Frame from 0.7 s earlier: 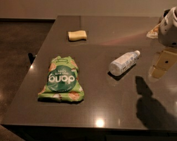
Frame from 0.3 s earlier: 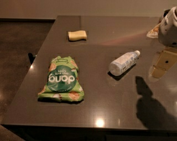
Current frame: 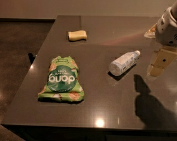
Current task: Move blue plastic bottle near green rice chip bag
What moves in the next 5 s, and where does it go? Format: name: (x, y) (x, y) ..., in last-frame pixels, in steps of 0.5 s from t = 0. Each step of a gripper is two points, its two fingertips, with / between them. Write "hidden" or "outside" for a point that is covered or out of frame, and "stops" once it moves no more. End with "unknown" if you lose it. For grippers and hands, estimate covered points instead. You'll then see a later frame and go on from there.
clear plastic bottle with blue label: (124, 63) (124, 63) (124, 63) (124, 63) (124, 63) (124, 63) (123, 63) (121, 62) (114, 65) (107, 70) (100, 75)
robot gripper: (145, 36)/(150, 79) (135, 39)/(142, 79) (125, 41)/(135, 79) (118, 44)/(130, 79) (116, 46)/(131, 78) (115, 50)/(131, 76) (115, 55)/(128, 73) (113, 57)/(123, 71) (106, 59)/(116, 75) (99, 63)/(109, 80) (93, 67)/(103, 84)

